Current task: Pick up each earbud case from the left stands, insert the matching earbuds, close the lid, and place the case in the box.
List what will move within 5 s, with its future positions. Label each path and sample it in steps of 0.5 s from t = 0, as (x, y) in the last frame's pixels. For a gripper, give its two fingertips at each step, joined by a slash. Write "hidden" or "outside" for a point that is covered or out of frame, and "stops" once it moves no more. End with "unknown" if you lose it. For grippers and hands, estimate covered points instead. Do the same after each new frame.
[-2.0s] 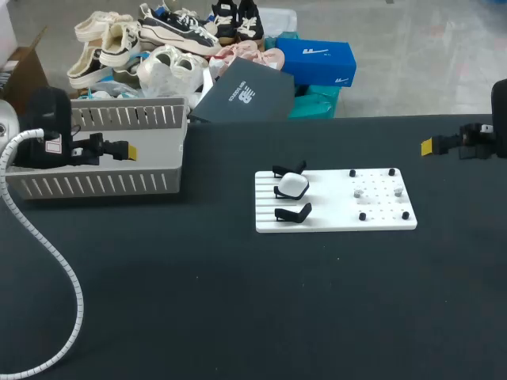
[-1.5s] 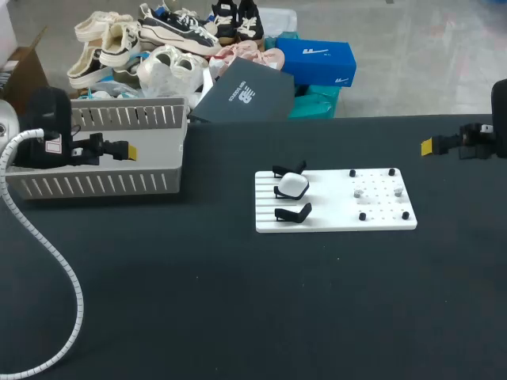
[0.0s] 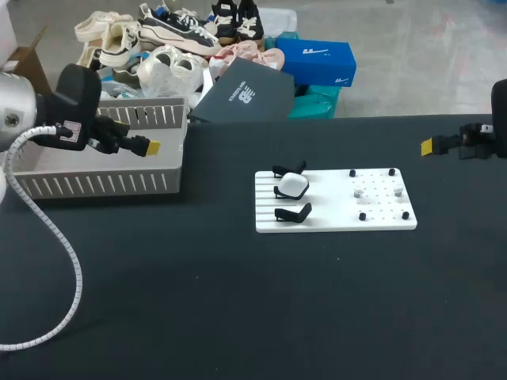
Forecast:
robot's left gripper: (129, 132)/(158, 148) (170, 137)/(183, 169) (202, 149)/(208, 184) (232, 151)/(234, 185) (252, 163)/(256, 191) (264, 170)/(267, 187) (270, 177)/(274, 193) (275, 178)/(278, 192) (281, 179)/(284, 194) (285, 180)/(287, 193) (289, 181)/(291, 193)

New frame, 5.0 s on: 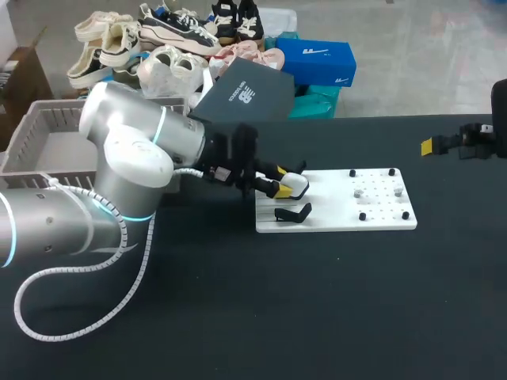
white earbud case: (293, 185) (293, 185) (291, 173) (287, 170) (284, 173) (285, 180) (286, 181) (289, 182) (302, 186) (315, 187) (320, 189)
robot's left gripper: (289, 181)/(291, 193) (290, 185)/(291, 193) (289, 174)/(290, 183) (283, 167)/(283, 176) (283, 173)/(282, 183) (286, 179)/(286, 191) (286, 179)/(286, 190) (286, 179)/(286, 191) (302, 184)/(302, 195) (314, 186)/(314, 196) (320, 188)/(321, 198)
robot's right gripper: (425, 151)/(460, 154) (425, 151)/(460, 154) (425, 151)/(460, 154) (425, 151)/(460, 154) (425, 151)/(460, 154) (425, 151)/(460, 154) (425, 151)/(460, 154) (425, 151)/(460, 154) (427, 163)/(461, 163) (411, 182)/(444, 171) (390, 203)/(422, 186)

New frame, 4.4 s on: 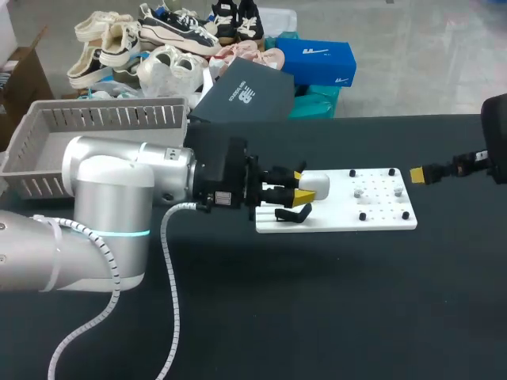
robot's right gripper: (415, 176)/(448, 167) (394, 199)/(426, 183) (372, 210)/(405, 193) (344, 208)/(378, 191) (337, 203)/(370, 188) (330, 199)/(363, 184) (330, 197)/(364, 183) (329, 196)/(364, 182) (329, 189)/(364, 175) (347, 172)/(382, 157) (394, 181)/(432, 165)

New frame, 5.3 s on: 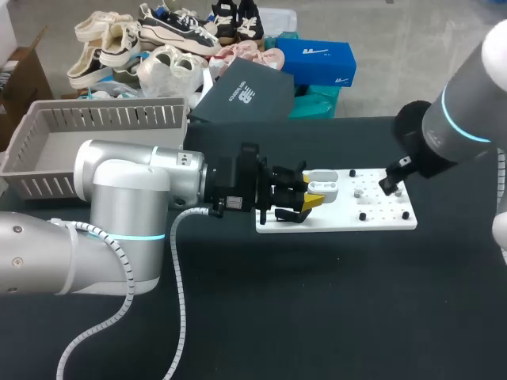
white earbud: (398, 189) (398, 189) (398, 189) (398, 189) (398, 189) (398, 189) (400, 187) (401, 184) (404, 178) hidden hidden
robot's right gripper: (389, 190)/(428, 171) (387, 191)/(418, 174) (392, 192)/(412, 182) (391, 191)/(409, 183) (394, 192)/(410, 185) (396, 193)/(409, 187) (397, 193)/(408, 188) (398, 191)/(405, 188) (403, 177)/(410, 175) (395, 162)/(402, 158) (371, 180)/(378, 175)

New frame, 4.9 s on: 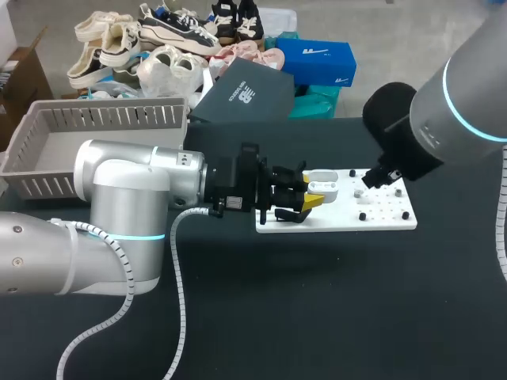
white earbud: hidden hidden hidden (352, 181) (338, 179) (336, 176) (343, 168) (342, 170) (338, 171) (334, 172) (333, 178)
robot's right gripper: (375, 180)/(382, 175) (359, 179)/(366, 174) (356, 174)/(363, 169) (350, 184)/(358, 181) (334, 186)/(342, 183) (331, 183)/(340, 180) (344, 169)/(353, 169) (342, 173)/(351, 173) (340, 175)/(350, 176) (334, 173)/(343, 174) (331, 179)/(340, 180)

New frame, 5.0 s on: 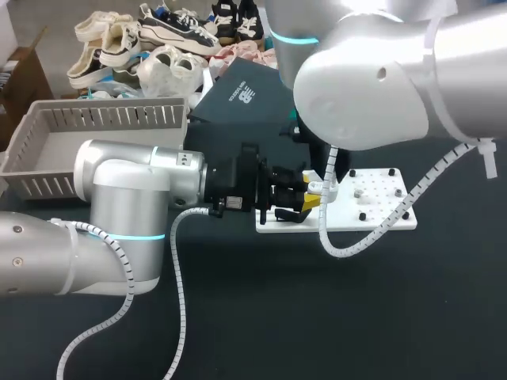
robot's right gripper: (331, 179)/(340, 180) (331, 180)/(340, 181) (331, 182)/(339, 183) (331, 184)/(340, 184) (329, 185)/(339, 186) (324, 179)/(340, 181) (345, 161)/(374, 167) (372, 166)/(394, 176) (354, 174)/(374, 183) (353, 183)/(371, 191) (351, 189)/(368, 197)

